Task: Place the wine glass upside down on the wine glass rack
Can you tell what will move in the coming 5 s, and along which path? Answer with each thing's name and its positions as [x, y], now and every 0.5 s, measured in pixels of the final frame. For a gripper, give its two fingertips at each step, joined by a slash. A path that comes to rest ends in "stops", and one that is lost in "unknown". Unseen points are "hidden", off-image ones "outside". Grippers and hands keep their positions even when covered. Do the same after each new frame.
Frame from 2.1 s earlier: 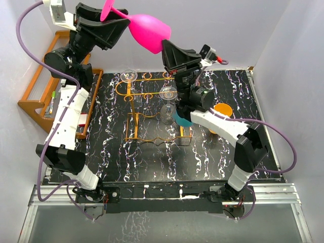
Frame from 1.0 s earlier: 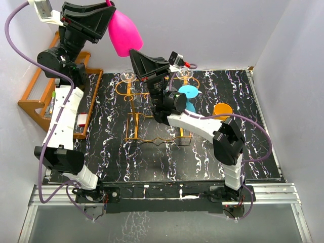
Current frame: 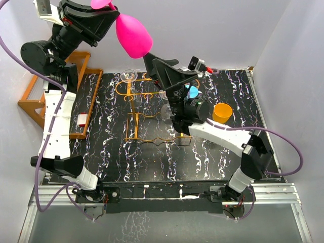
pink wine glass: [128, 28] [117, 29] [115, 43] [114, 89] [125, 113] [130, 118] [129, 118] [128, 119] [129, 115] [132, 110] [132, 109]
robot's left gripper: [116, 6]/[116, 8] [108, 6]/[109, 8] [110, 19]/[111, 20] [114, 78]/[115, 79] [126, 97]/[127, 98] [133, 103]/[134, 104] [129, 104]/[130, 105] [129, 106]/[130, 106] [129, 105]/[130, 105] [127, 106]/[132, 108] [124, 110]/[131, 114]
robot's right gripper: [154, 59]/[144, 52] [135, 63]/[131, 64] [129, 80]/[137, 78] [162, 66]/[174, 63] [166, 79]/[180, 78] [176, 78]/[189, 78] [174, 81]/[188, 80] [174, 81]/[188, 80] [172, 83]/[188, 82] [179, 85]/[197, 87] [213, 86]/[231, 95]

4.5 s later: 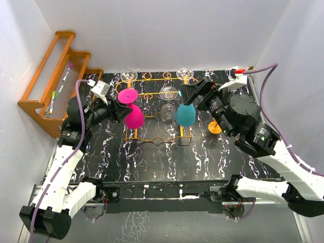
orange wine glass: [220, 117] [220, 117] [220, 117] [220, 117] [219, 114] [229, 92] [243, 42] [227, 18] [164, 30] [143, 41] [134, 45]
robot's left gripper: [127, 106]/[132, 109] [124, 110]/[131, 114] [118, 115]/[128, 121] [115, 115]/[126, 122] [112, 115]/[124, 122] [101, 106]/[115, 116] [121, 91]/[129, 103] [134, 58]/[137, 64] [129, 35]/[131, 44] [123, 37]/[124, 44] [118, 34]/[118, 39]
robot's right gripper: [179, 85]/[198, 87] [215, 87]/[232, 96] [217, 97]/[225, 101] [216, 103]/[224, 107] [211, 110]/[213, 111] [230, 93]/[231, 93] [247, 47]/[248, 47] [267, 24]/[267, 24] [169, 41]/[169, 40] [155, 49]/[155, 49] [144, 56]/[144, 56]

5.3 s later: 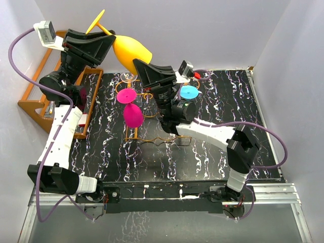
orange wine glass: [127, 47] [122, 47] [119, 48] [116, 49] [116, 81] [134, 110] [141, 121] [144, 118] [146, 117] [147, 117] [149, 115]
robot's left gripper: [115, 32]/[115, 34] [113, 31]/[113, 32] [117, 34]/[117, 36] [107, 23]/[108, 25] [113, 62]/[114, 63] [137, 96]/[138, 97] [145, 104]/[146, 105] [146, 104]/[148, 104] [149, 104]/[150, 104] stops
robot's right gripper: [134, 59]/[134, 59] [129, 62]/[129, 62] [124, 75]/[119, 67] [142, 86]/[135, 76] [139, 90]/[151, 87] [174, 76]/[192, 78] [176, 81]/[196, 83] [184, 83]/[203, 85] [191, 85]/[208, 87] stops

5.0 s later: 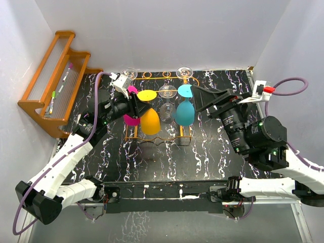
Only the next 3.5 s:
orange wine glass: [149, 114] [149, 113] [148, 107] stops
robot's left gripper: [147, 102]/[151, 104] [146, 102]/[152, 105] [145, 101]/[151, 103] [144, 98]/[150, 100] [142, 100]/[151, 105] [139, 98]/[149, 104] [116, 79]/[131, 89] [64, 77]/[88, 80]
robot's right gripper: [192, 85]/[209, 88] [191, 85]/[208, 88] [190, 87]/[207, 89] [190, 87]/[207, 89] [186, 86]/[208, 86] [224, 50]/[245, 58] [229, 87]/[242, 99] [229, 97]/[242, 110]

